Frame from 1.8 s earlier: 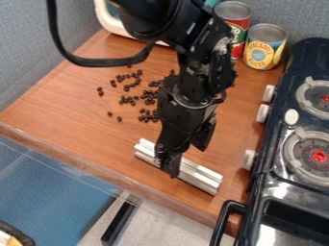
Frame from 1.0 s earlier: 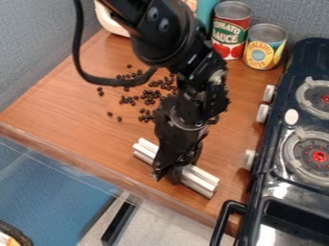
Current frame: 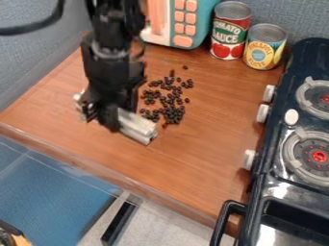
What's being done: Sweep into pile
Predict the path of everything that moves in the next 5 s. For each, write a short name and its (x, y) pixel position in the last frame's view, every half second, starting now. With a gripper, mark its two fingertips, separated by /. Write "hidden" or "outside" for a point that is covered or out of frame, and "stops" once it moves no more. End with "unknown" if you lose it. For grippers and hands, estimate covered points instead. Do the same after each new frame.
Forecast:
silver metal bar: (114, 117) (98, 139) (105, 138) (118, 124) (126, 113) (133, 104) (140, 96) (149, 90) (156, 83) (159, 76) (164, 89)
dark coffee beans: (154, 98) (154, 98) (154, 98) (155, 97) (157, 96) (158, 94) (160, 92) (163, 90) (165, 88) stops
black robot gripper: (112, 130)/(125, 114) (96, 152)/(109, 136) (102, 150)/(115, 135) (116, 135)/(127, 121) (124, 124)/(134, 110) (131, 114)/(140, 101) (139, 106)/(147, 93) (148, 99)/(155, 86) (155, 93)/(161, 80) (158, 87)/(164, 73) (163, 101)/(169, 86)

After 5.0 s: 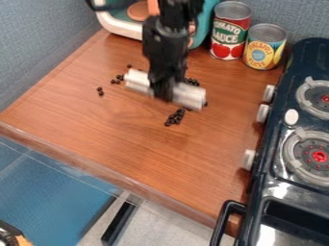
silver metal bar: (164, 89) (159, 113) (156, 128) (159, 125) (170, 109) (176, 100) (167, 87) (137, 82) (113, 90) (94, 99) (89, 99)
black robot gripper: (163, 101)/(169, 86) (158, 125)/(166, 110) (155, 140)/(164, 125) (158, 137)/(167, 123) (171, 120)/(177, 106) (177, 111)/(183, 97) (167, 97)/(173, 84) (135, 93)/(144, 79) (110, 100)/(121, 87) (89, 109)/(102, 97) (83, 108)/(98, 97)

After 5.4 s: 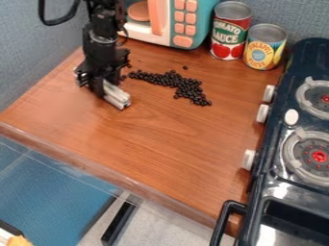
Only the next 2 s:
silver metal bar: (103, 88) (121, 86) (124, 96) (126, 106) (128, 117)
black robot gripper: (98, 97)/(111, 86) (117, 96)/(130, 84) (119, 106)/(133, 94) (121, 117)/(136, 104) (123, 127)/(139, 114)

